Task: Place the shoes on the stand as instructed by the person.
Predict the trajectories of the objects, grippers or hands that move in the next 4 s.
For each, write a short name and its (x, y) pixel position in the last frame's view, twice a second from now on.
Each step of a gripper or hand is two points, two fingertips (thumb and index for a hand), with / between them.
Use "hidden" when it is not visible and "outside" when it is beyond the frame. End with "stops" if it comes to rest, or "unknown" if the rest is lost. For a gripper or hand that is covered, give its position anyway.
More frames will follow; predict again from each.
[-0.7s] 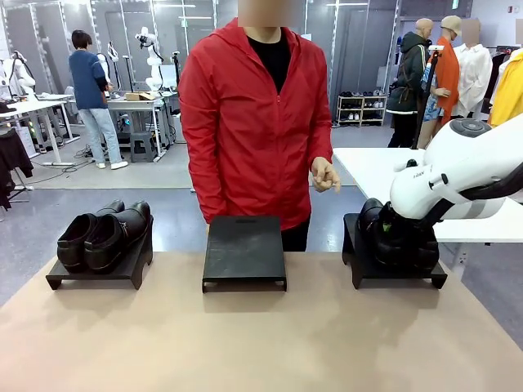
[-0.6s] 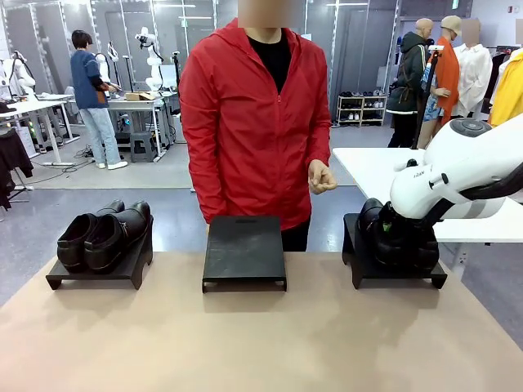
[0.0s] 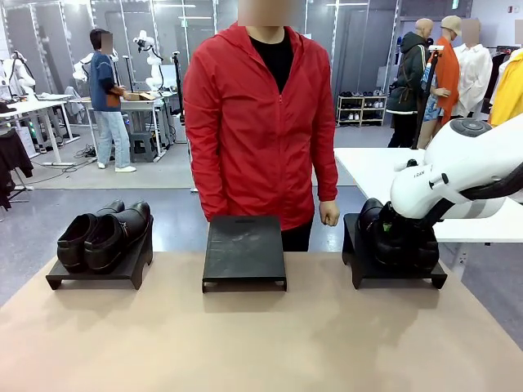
human hand on the left: (228, 237)/(222, 243) (229, 232)/(223, 238) (220, 228)/(213, 233) (195, 233)/(188, 237) (176, 239)/(170, 243) (190, 243)/(184, 247) (198, 244)/(192, 248) stops
human hand on the right: (323, 222)/(330, 225) (318, 230)/(324, 235) (317, 233)/(324, 238) (299, 235)/(302, 239) (281, 238)/(281, 241) (286, 240)/(291, 245) (292, 240)/(298, 246) stops
robot's right gripper: (420, 229)/(386, 228) (420, 229)/(386, 228) (419, 219)/(385, 217) (447, 209)/(411, 197) (498, 250)/(489, 218) (506, 293)/(512, 258) (514, 304)/(521, 267) outside outside

